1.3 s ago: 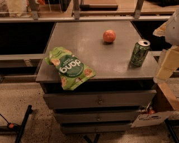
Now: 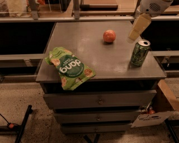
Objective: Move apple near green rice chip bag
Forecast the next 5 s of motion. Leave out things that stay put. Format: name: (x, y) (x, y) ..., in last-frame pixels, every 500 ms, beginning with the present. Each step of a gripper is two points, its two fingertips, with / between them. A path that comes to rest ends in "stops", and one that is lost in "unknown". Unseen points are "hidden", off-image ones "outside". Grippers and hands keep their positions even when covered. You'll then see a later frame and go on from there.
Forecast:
red apple: (109, 36) (109, 36) (109, 36) (109, 36) (109, 36) (109, 36) (109, 36) (109, 37) (109, 36) (107, 39) (106, 43)
robot gripper with beige fingers: (130, 41)/(136, 13) (128, 42)/(135, 13) (120, 41)/(128, 15) (112, 39)/(123, 18) (106, 39)/(118, 21) (102, 41)/(114, 25) (101, 43)/(112, 30) (103, 42)/(109, 33) (104, 40)/(108, 32) (104, 44)/(107, 35) (103, 48)/(105, 38)

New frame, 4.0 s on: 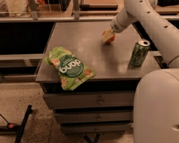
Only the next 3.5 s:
red apple: (109, 36) (107, 39) (106, 43) (105, 47) (103, 52) (102, 54) (102, 55) (102, 56)
robot gripper with beige fingers: (104, 40)/(108, 32) (104, 44)/(107, 35) (103, 48)/(105, 38) (103, 53)/(103, 41) (102, 59)/(101, 46) (101, 61)/(98, 47) (102, 64)/(98, 44) (104, 68)/(98, 39)

